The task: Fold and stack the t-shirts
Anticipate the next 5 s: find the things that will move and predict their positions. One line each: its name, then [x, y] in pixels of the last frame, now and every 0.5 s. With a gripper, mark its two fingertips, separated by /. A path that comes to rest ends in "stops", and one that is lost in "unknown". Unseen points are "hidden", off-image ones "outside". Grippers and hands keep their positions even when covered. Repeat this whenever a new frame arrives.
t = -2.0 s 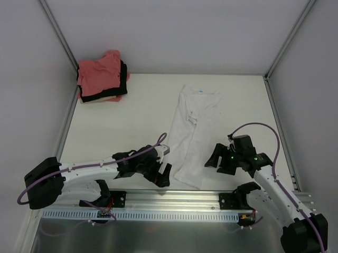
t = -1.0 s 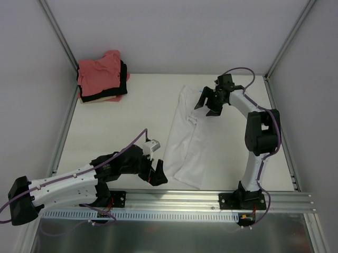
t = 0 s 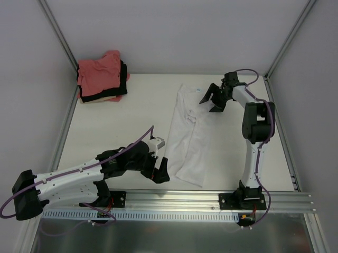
white t-shirt: [192, 133] [190, 125] stops
robot's left gripper: [156, 170]/[169, 179] [155, 170]/[168, 179] [154, 169]/[167, 177] [159, 169]/[172, 175] [169, 163]/[182, 169] [173, 162]/[186, 168] [170, 164]/[184, 170] [170, 164]/[183, 170] [170, 164]/[183, 170] [175, 162]/[188, 168] [180, 169]/[180, 169]
robot's right gripper: [201, 104]/[210, 111] [196, 92]/[204, 100] [199, 97]/[209, 106] [209, 140]/[220, 147] [210, 159]/[220, 165] [208, 164]/[218, 171] [200, 162]/[207, 168] [202, 162]/[211, 167] [203, 159]/[210, 164] [200, 157]/[206, 161] [205, 163]/[205, 163]

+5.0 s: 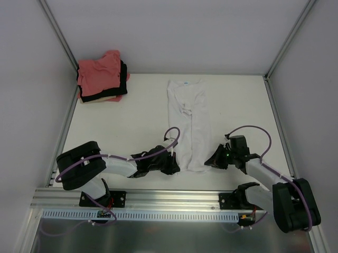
white t-shirt: [190, 126] [191, 133] [191, 140] [190, 134] [190, 127] stops
robot's left gripper: [180, 169]/[180, 169] [180, 174]/[180, 174] [185, 184]/[185, 184] [183, 168]/[183, 168] [176, 151]/[177, 151] [180, 144]/[180, 144] [162, 128]/[177, 130] [164, 134]/[177, 135] [159, 141]/[172, 142] [156, 142]/[169, 144] [153, 143]/[166, 145]
robot's right gripper: [205, 163]/[205, 163] [208, 173]/[208, 173] [210, 176]/[210, 176] [210, 165]/[210, 165] [207, 154]/[207, 154] [203, 141]/[203, 141] [201, 125]/[213, 133] [203, 124]/[217, 132] [185, 135]/[199, 141] [168, 143]/[181, 148] [161, 136]/[175, 140]

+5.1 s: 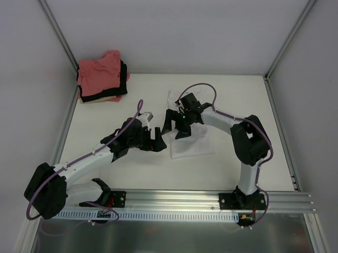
white t-shirt: [191, 124] [191, 121] [191, 118] [191, 118] [191, 118] [191, 118] [189, 124] [187, 133] [184, 143] [183, 134] [184, 126]
robot's left gripper: [152, 143]/[166, 146] [149, 145]/[163, 148] [146, 147]/[161, 150] [158, 143]/[172, 146] [165, 139]/[178, 141] [170, 139]/[181, 139] [176, 144]/[176, 144] [171, 158]/[171, 158] [170, 170]/[170, 170] [168, 154]/[169, 154] [164, 125]/[165, 125]
robot's right gripper: [162, 134]/[176, 138] [172, 119]/[185, 124] [180, 100]/[194, 104] [202, 129]/[216, 134] [204, 137]/[216, 145] [204, 139]/[212, 145] [206, 146]/[206, 146] [204, 159]/[204, 159] [207, 168]/[207, 168] [205, 152]/[205, 152] [198, 121]/[198, 121]

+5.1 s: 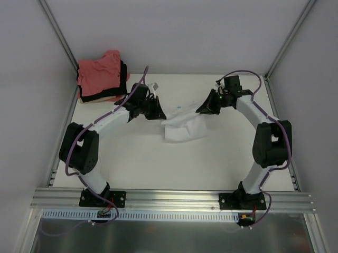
white t-shirt: [184, 124] [184, 120] [183, 120] [183, 120] [183, 119] [182, 118] [181, 117] [179, 119] [178, 122] stops
robot's left gripper: [166, 118]/[166, 118] [151, 112]/[163, 106] [158, 105]/[168, 99] [176, 111]/[184, 104] [177, 113]/[184, 105] [173, 112]/[182, 106] [177, 110]/[186, 106] [171, 136]/[181, 130] [168, 134]/[178, 129] [151, 142]/[163, 138] [136, 139]/[151, 138]
robot's right gripper: [198, 112]/[198, 112] [189, 94]/[197, 104] [186, 92]/[196, 101] [186, 103]/[196, 111] [190, 107]/[199, 116] [194, 106]/[203, 115] [196, 113]/[206, 121] [197, 114]/[207, 123] [198, 116]/[208, 124] [184, 115]/[196, 122] [161, 130]/[178, 123]

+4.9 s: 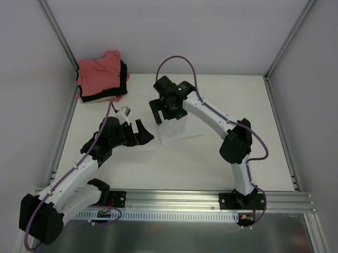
robot's left gripper: [139, 138]/[153, 136] [129, 147]/[144, 147] [128, 149]/[143, 149] [128, 149]/[143, 150] [128, 149]/[143, 149] [128, 149]/[143, 149] [128, 149]/[143, 150] [128, 149]/[143, 150] [132, 153]/[147, 151] [141, 145]/[153, 140] [147, 138]/[156, 130]
robot's right gripper: [161, 124]/[178, 119] [165, 142]/[181, 135] [155, 148]/[171, 142] [154, 146]/[170, 141] [150, 138]/[167, 133] [154, 135]/[170, 132] [155, 139]/[170, 136] [165, 137]/[166, 137] stops

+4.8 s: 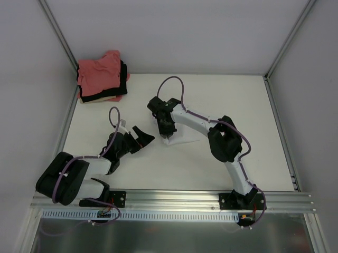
white t-shirt: [176, 125] [174, 126] [174, 128] [173, 128] [172, 130] [164, 115] [157, 102] [151, 98] [144, 94] [133, 82] [120, 70]
robot's left gripper: [143, 142]/[153, 136] [151, 135]/[157, 126] [153, 132]/[159, 123] [157, 128]/[162, 120] [158, 127]/[158, 127] [156, 105]/[157, 104] [153, 98]/[154, 97] [140, 92]/[141, 92] [135, 85]/[135, 85] [127, 72]/[128, 72] [110, 57]/[111, 57]
robot's right gripper: [167, 138]/[167, 138] [167, 139]/[167, 139] [167, 141]/[167, 141] [166, 142]/[166, 142] [158, 143]/[173, 140] [184, 134]/[203, 133] [204, 139]/[222, 140] [210, 141]/[226, 144] [209, 142]/[225, 145] [209, 143]/[224, 146] [208, 146]/[224, 149]

